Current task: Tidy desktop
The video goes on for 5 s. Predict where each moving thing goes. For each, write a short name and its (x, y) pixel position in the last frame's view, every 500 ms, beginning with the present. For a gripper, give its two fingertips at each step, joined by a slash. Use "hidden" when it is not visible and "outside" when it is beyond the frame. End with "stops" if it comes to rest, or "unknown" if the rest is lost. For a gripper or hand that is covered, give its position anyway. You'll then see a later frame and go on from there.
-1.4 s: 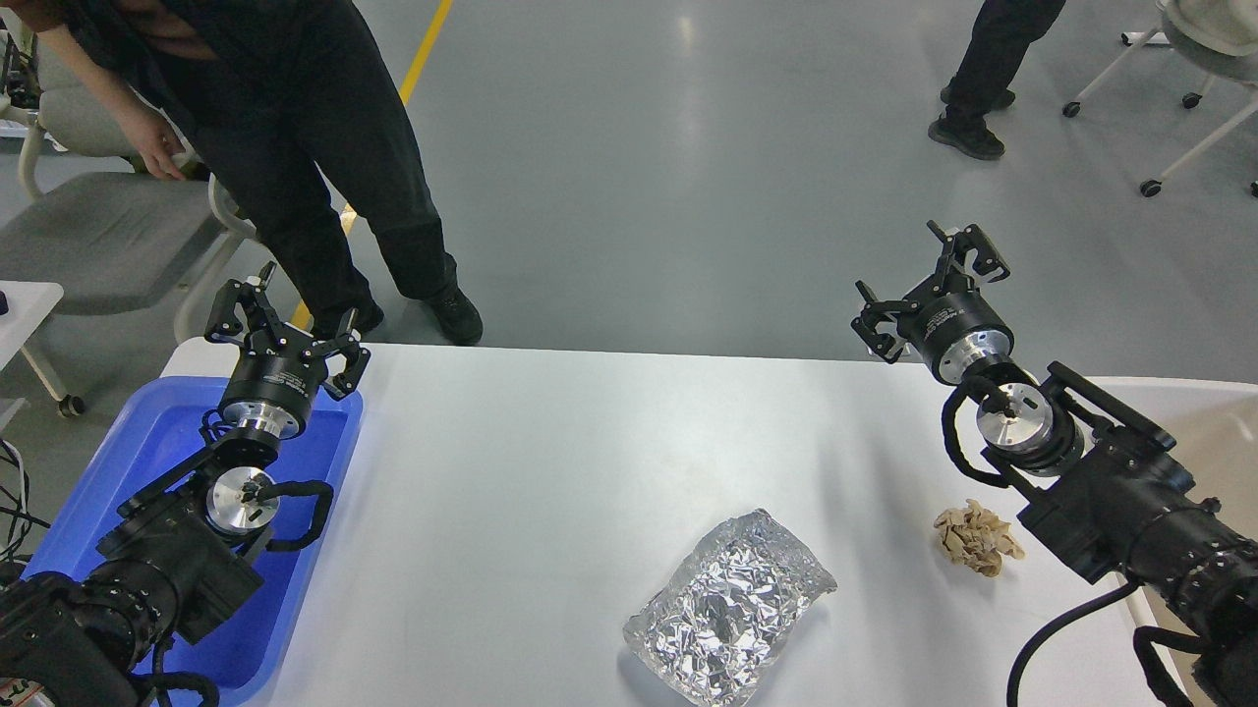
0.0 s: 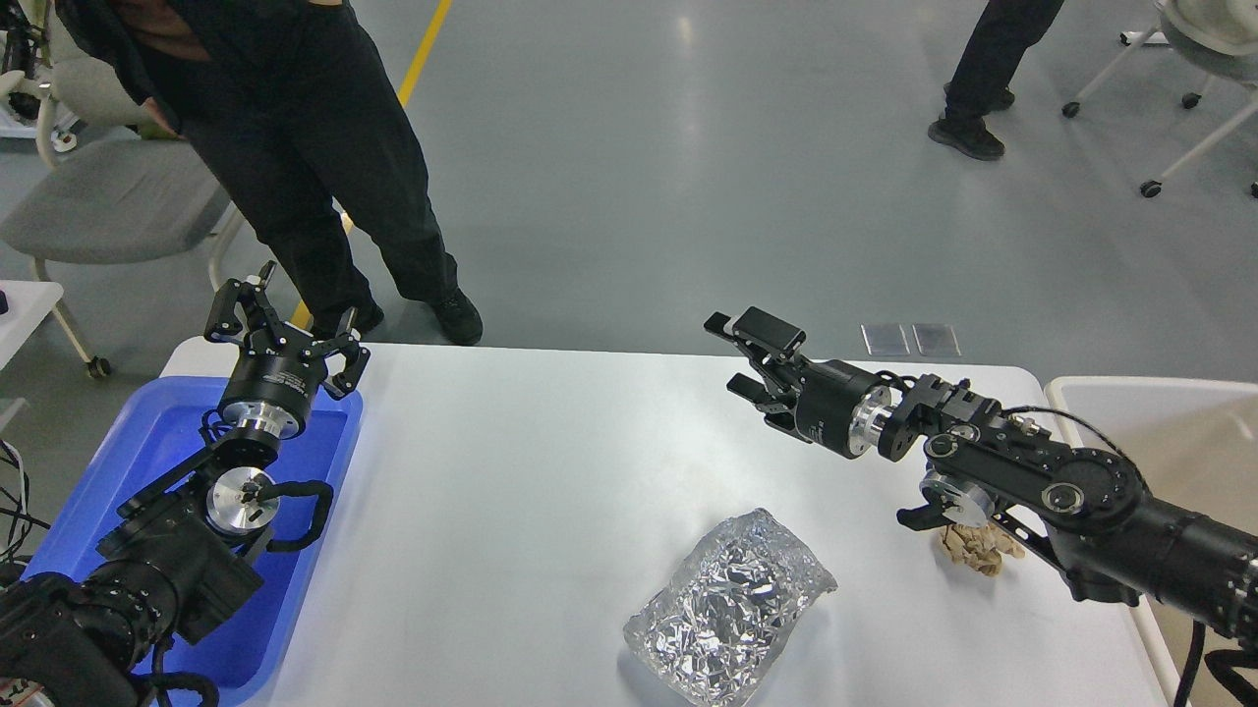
crumpled aluminum foil tray: (729, 607) (729, 607) (729, 607) (729, 607) (729, 607) (731, 601) (737, 582) (744, 564) (827, 455) (997, 320) (1187, 313)
robot's right gripper: (710, 318)/(734, 368) (736, 451)/(786, 440) (761, 508)/(809, 479) (761, 520)/(806, 492) (758, 541)/(798, 515) (765, 532)/(766, 532) (763, 535)/(763, 535) (784, 512)/(784, 512) (874, 396)/(874, 396) (1035, 276)/(1035, 276) outside

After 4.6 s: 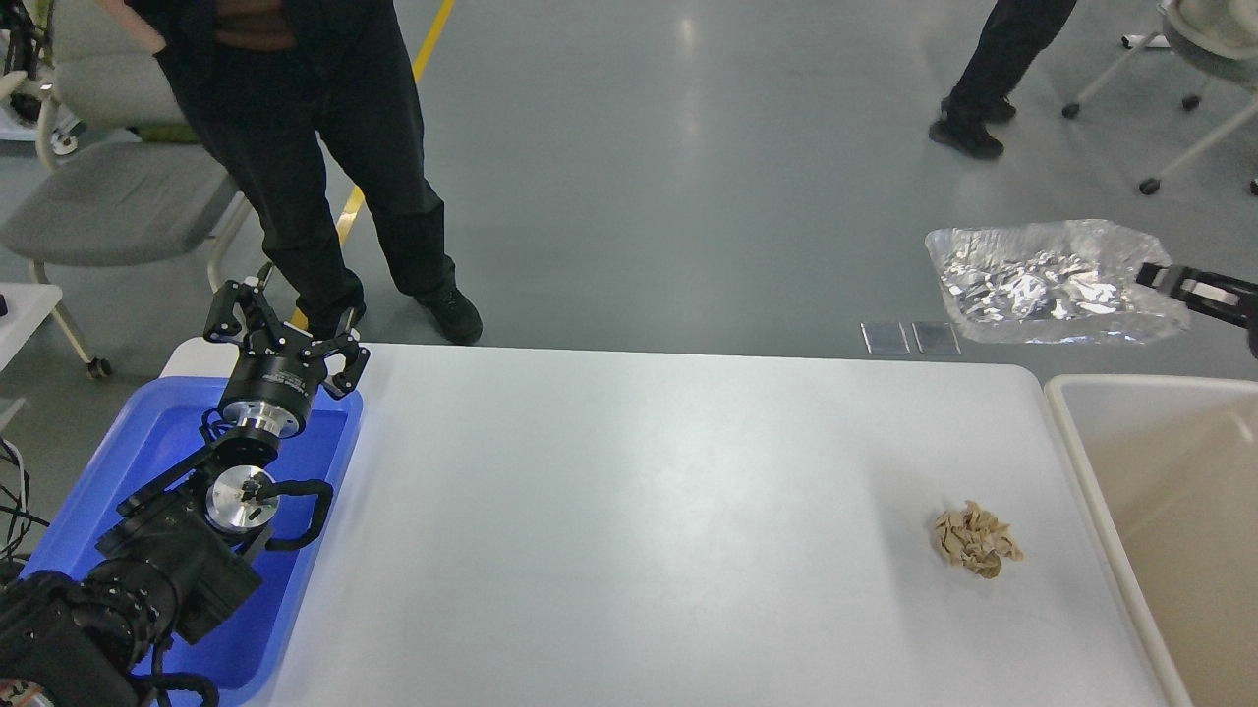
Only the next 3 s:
crumpled aluminum foil tray: (1054, 281) (1240, 325) (1246, 387) (1240, 451) (1217, 518) hidden hidden
robot's right gripper: (1127, 257)/(1127, 257) outside outside outside outside outside outside/(1198, 371)

